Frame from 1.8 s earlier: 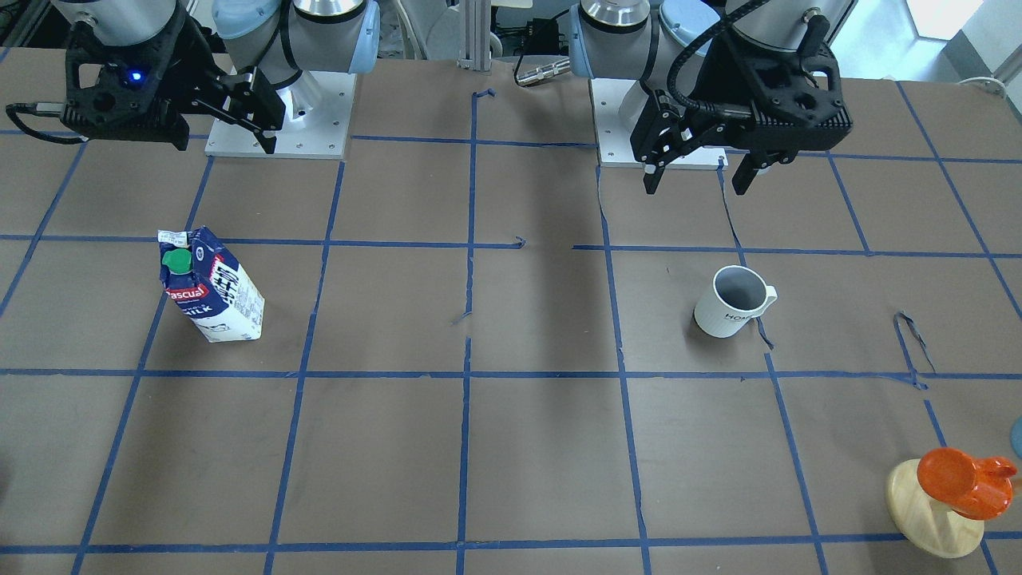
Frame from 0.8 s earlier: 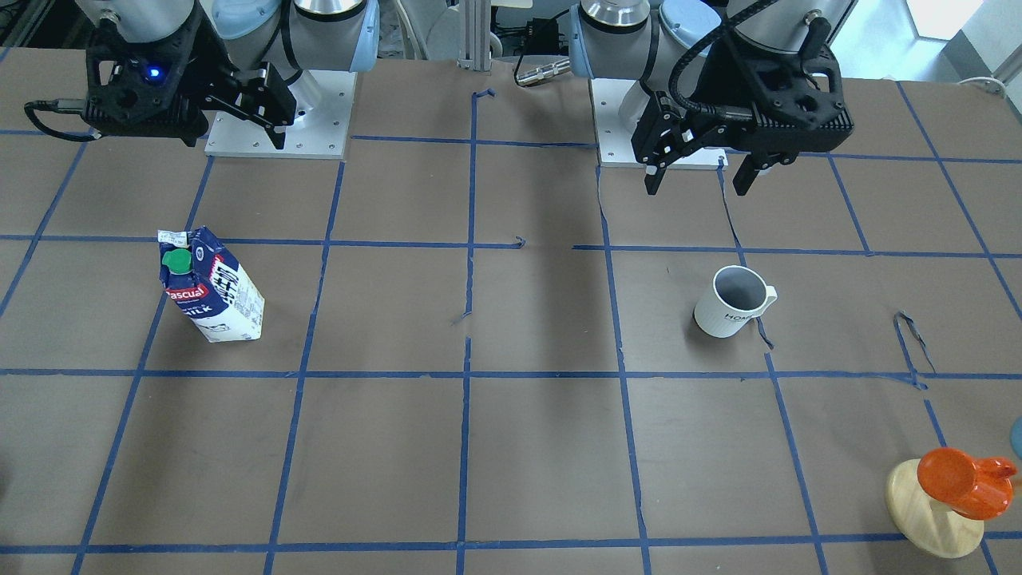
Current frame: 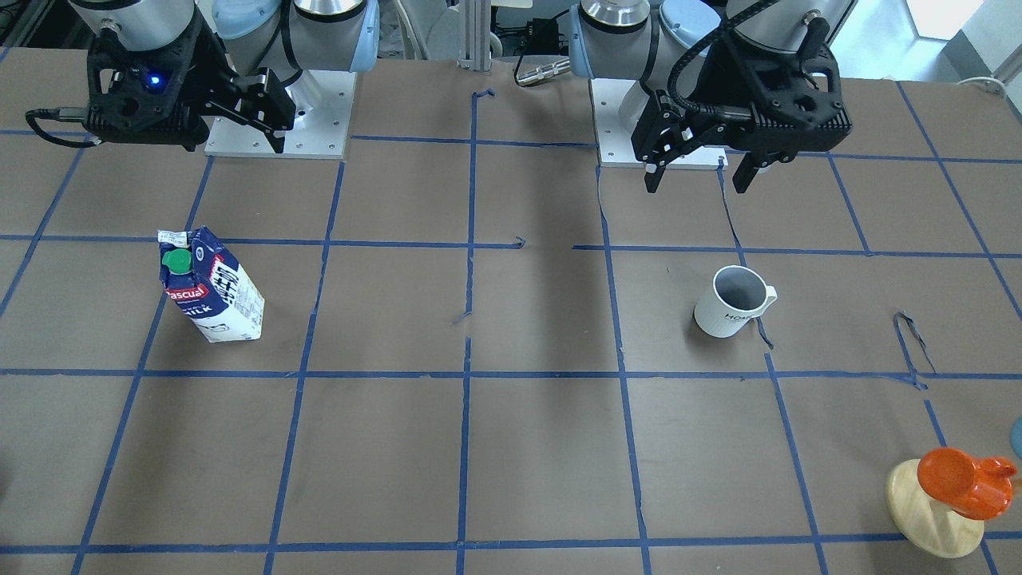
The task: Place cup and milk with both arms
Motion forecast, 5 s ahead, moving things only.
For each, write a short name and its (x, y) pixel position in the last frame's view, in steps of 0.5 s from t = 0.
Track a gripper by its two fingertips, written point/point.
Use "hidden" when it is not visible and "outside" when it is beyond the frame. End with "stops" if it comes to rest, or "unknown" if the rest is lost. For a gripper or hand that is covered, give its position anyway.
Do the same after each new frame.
white mug: (733, 302) (733, 302) (733, 302) (733, 302) (733, 302) (733, 302) (733, 302) (729, 305) (721, 311) (695, 324) (611, 357)
robot's left gripper: (733, 188)/(653, 188) (733, 188)/(653, 188) (733, 188)/(653, 188) (734, 188)/(654, 188) (741, 199)/(663, 199) (751, 240)/(684, 242) (754, 278)/(699, 275) (734, 293)/(697, 291) (713, 296)/(711, 296) (686, 310)/(683, 310) (593, 345)/(590, 346)
robot's right gripper: (280, 145)/(199, 143) (279, 147)/(198, 145) (279, 148)/(198, 146) (278, 150)/(198, 147) (274, 153)/(194, 149) (220, 167)/(137, 156) (177, 203)/(92, 195) (205, 244)/(128, 243) (223, 257)/(152, 260) stops

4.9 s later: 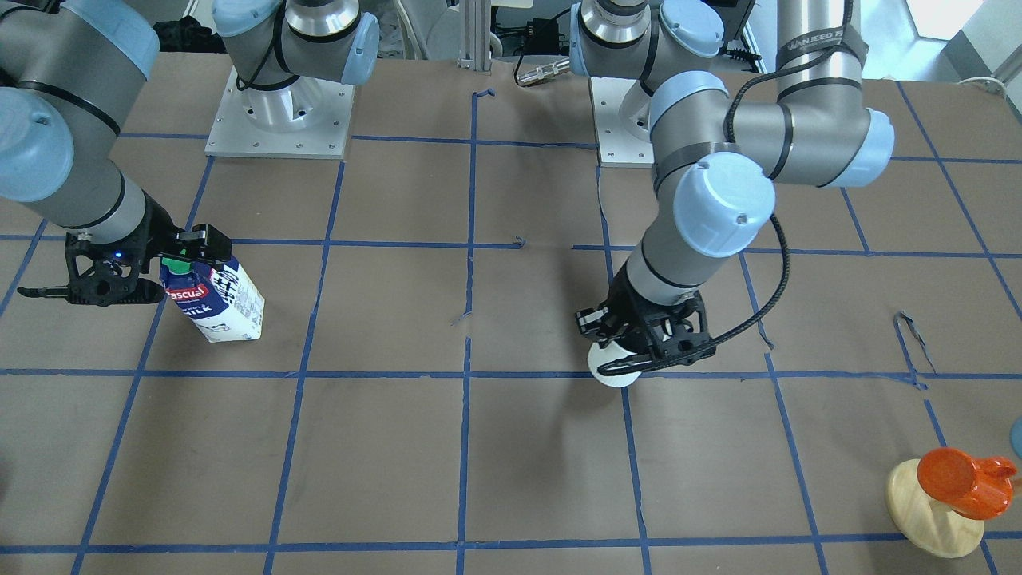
blue and white milk carton: (212, 287) (212, 287) (209, 290) (196, 299) (227, 323) (285, 356) (343, 390) (361, 404) (366, 413) (372, 421) (386, 425)
white mug: (620, 353) (539, 390) (482, 415) hidden hidden hidden (462, 415) stops
robot's left gripper: (605, 340)/(602, 341) (509, 390)/(506, 391) (455, 418)/(452, 419) (440, 410)/(435, 412) (472, 400)/(421, 414) (560, 337)/(484, 338) (640, 227)/(564, 223) (665, 208)/(592, 200) (692, 215)/(617, 209) (704, 217)/(627, 212) (705, 216)/(628, 211)
robot's right gripper: (220, 262)/(151, 264) (214, 265)/(150, 265) (202, 267)/(167, 268) (190, 270)/(162, 270) (200, 285)/(171, 285) (293, 326)/(264, 326) (342, 352)/(313, 352) (367, 383)/(338, 383) (371, 390)/(342, 390) (374, 392)/(345, 392) (388, 395)/(359, 394)

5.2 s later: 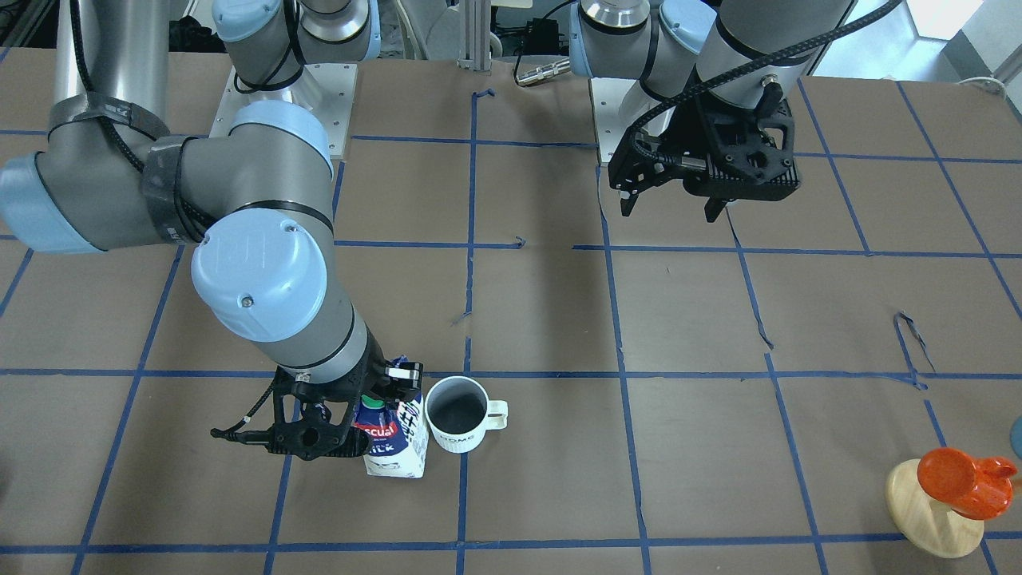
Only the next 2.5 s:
robot's right gripper: (394, 395)/(364, 394) (405, 391)/(341, 389) (358, 326)/(280, 321) (314, 200)/(231, 200) (309, 184)/(227, 183) (305, 183)/(222, 182)

